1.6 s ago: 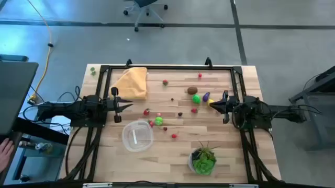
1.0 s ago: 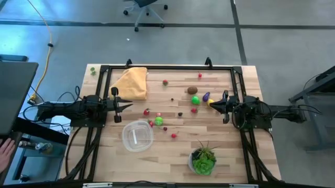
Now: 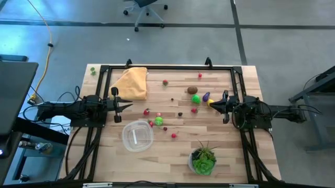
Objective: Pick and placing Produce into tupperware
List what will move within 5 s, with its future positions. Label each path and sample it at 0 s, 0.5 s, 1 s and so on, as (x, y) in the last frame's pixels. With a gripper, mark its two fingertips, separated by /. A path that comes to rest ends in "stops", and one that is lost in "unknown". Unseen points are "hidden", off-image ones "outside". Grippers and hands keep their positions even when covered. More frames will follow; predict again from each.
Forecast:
robot's left gripper: (133, 103)/(133, 104) (133, 103)/(133, 104) (133, 103)/(133, 104) (129, 98)/(129, 99) (121, 91)/(120, 93) (122, 93)/(122, 95) (140, 108)/(140, 110) (144, 114)/(144, 116) (134, 122)/(133, 124) (142, 132)/(141, 133) (152, 136)/(151, 138)
robot's right gripper: (209, 105)/(209, 104) (209, 105)/(209, 104) (209, 105)/(209, 104) (209, 105)/(209, 104) (210, 102)/(210, 102) (214, 95)/(214, 95) (217, 94)/(216, 94) (221, 90)/(221, 90) (209, 96)/(210, 95) (204, 102)/(205, 101) (205, 105)/(205, 104)

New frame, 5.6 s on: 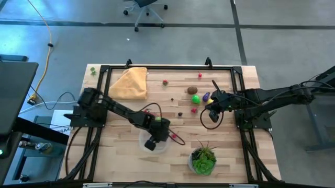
clear plastic container: (154, 138) (162, 137) (164, 133) (165, 127) (165, 129) (163, 133) (160, 137) stops
light green cabbage: (159, 121) hidden hidden (158, 113) stops
small pink fruit: (159, 114) hidden hidden hidden (155, 108) stops
robot's left gripper: (166, 139)/(165, 140) (174, 131)/(173, 133) (172, 123)/(171, 124) (172, 122)/(171, 124) (163, 141)/(162, 143) (158, 149)/(157, 150) (163, 149)/(162, 151) (167, 136)/(166, 137) (156, 105)/(156, 107) (148, 95)/(148, 97) (147, 95)/(147, 96)
robot's right gripper: (206, 107)/(206, 107) (207, 109)/(207, 108) (207, 108)/(207, 108) (207, 107)/(207, 107) (207, 108)/(208, 107) (207, 108)/(208, 108) (207, 109)/(208, 108) (207, 109)/(208, 108) (207, 109)/(207, 108) (205, 104)/(205, 103) (202, 92)/(204, 90)

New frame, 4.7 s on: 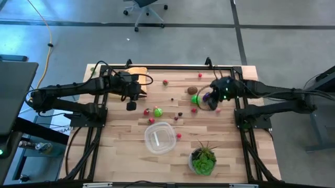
bright green lime: (196, 99) (196, 99) (195, 99) (193, 99) (191, 98) stops
robot's right gripper: (204, 98)/(205, 97) (200, 94)/(203, 90) (198, 100)/(201, 96) (196, 103)/(198, 99) (192, 101)/(194, 97) (189, 102)/(191, 96) (186, 103)/(189, 97) stops

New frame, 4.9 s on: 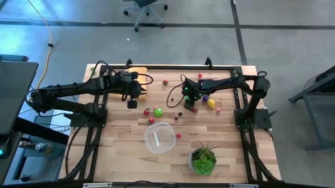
clear plastic container: (160, 138) (160, 138) (160, 138) (160, 138) (160, 138) (160, 138) (160, 138) (160, 138) (160, 138) (164, 134) (167, 131)
bright green lime: (188, 98) (188, 97) (180, 97) (176, 105) (177, 109) (175, 114) (169, 124) (164, 131) (166, 132) (168, 129) (169, 126)
robot's left gripper: (146, 91)/(146, 93) (146, 91)/(146, 93) (146, 91)/(146, 93) (146, 91)/(146, 93) (146, 90)/(146, 92) (133, 97)/(133, 99) (131, 109)/(130, 111) stops
robot's right gripper: (186, 103)/(189, 98) (184, 101)/(187, 96) (176, 102)/(176, 96) (174, 111)/(173, 103) (175, 114)/(173, 106) (177, 119)/(174, 111) (167, 131)/(164, 124) (164, 137)/(161, 130) (165, 138)/(162, 132) (169, 134)/(167, 127) (168, 130)/(166, 123)

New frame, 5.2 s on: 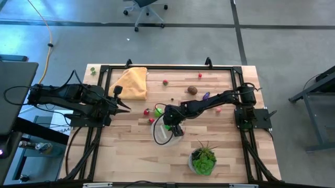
robot's right gripper: (168, 130)/(166, 122) (169, 129)/(166, 121) (169, 99)/(170, 90) (195, 85)/(200, 79) (195, 90)/(200, 85) (192, 90)/(197, 85) (190, 94)/(194, 89) (188, 95)/(192, 90) stops

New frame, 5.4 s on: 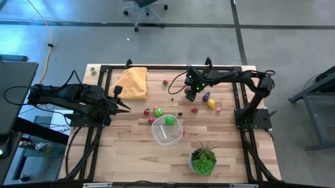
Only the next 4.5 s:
brown kiwi: (189, 91) (186, 93) (180, 104) hidden hidden hidden hidden (170, 132) stops
robot's right gripper: (187, 96)/(191, 91) (186, 91)/(187, 85) (179, 110)/(178, 102) (170, 133)/(169, 125) (169, 136)/(168, 129) (169, 136)/(169, 128) (168, 135)/(168, 126) (174, 104)/(178, 95) (194, 81)/(201, 77) (198, 88)/(204, 85)

